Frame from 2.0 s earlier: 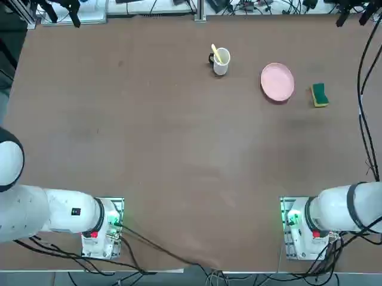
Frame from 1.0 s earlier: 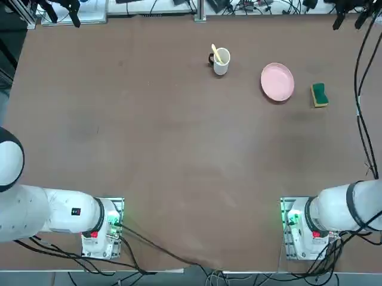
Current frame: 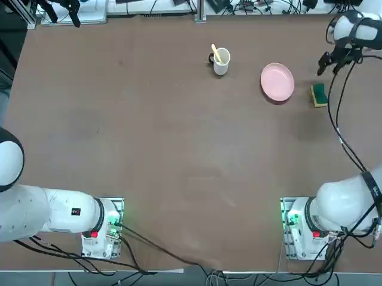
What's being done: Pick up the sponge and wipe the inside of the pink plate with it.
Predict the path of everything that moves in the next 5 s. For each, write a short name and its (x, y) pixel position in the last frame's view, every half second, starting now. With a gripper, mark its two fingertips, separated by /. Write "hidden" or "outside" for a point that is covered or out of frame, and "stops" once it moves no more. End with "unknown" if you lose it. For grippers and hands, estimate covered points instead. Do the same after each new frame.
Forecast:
green and yellow sponge: (319, 95) (319, 95) (319, 95) (319, 95) (319, 95) (318, 93) (310, 76) (294, 73) (284, 78) (282, 84) (282, 90)
right gripper: (319, 75)/(334, 73) (315, 87)/(329, 86) (314, 93)/(327, 92) (315, 96)/(326, 95) (316, 96)/(324, 95) (316, 94)/(321, 94) (307, 77)/(312, 76) (291, 74)/(295, 74) (281, 80)/(285, 80) (279, 86)/(284, 86) (280, 91)/(285, 91)

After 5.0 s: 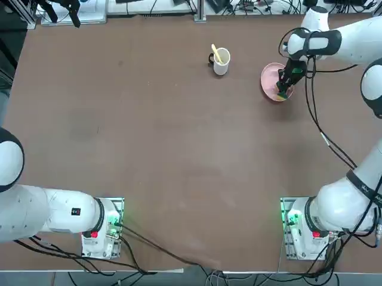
green and yellow sponge: (282, 90) (284, 88) (285, 83) (281, 78) (273, 76) (270, 80) (270, 86) (279, 91) (285, 90) (282, 82) (274, 78)
right gripper: (280, 91)/(285, 91) (281, 89)/(286, 89) (282, 84)/(287, 84) (279, 80)/(283, 80) (271, 79)/(276, 79) (267, 82)/(271, 82) (268, 88)/(273, 88) (276, 94)/(281, 94) (282, 92)/(287, 92) (280, 84)/(285, 84) (271, 80)/(276, 80)

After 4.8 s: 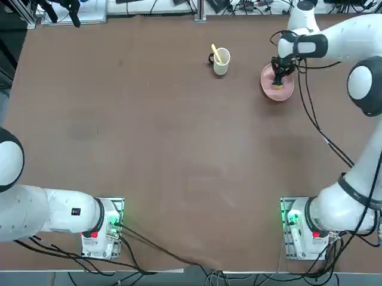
green and yellow sponge: (278, 78) (270, 79) (267, 84) (272, 89) (279, 91) (282, 91) (294, 80) (313, 73) (331, 82) (333, 96) (331, 105)
right gripper: (275, 80)/(280, 80) (267, 80)/(272, 80) (266, 86)/(270, 86) (270, 91)/(275, 91) (278, 94)/(282, 94) (281, 94)/(285, 94) (292, 81)/(297, 81) (311, 74)/(316, 74) (329, 83)/(334, 83) (331, 98)/(336, 98) (329, 106)/(335, 106)

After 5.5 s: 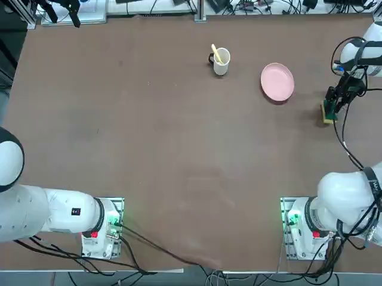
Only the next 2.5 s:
right gripper: (326, 111)/(335, 113) (327, 102)/(343, 105) (337, 64)/(355, 64) outside outside outside

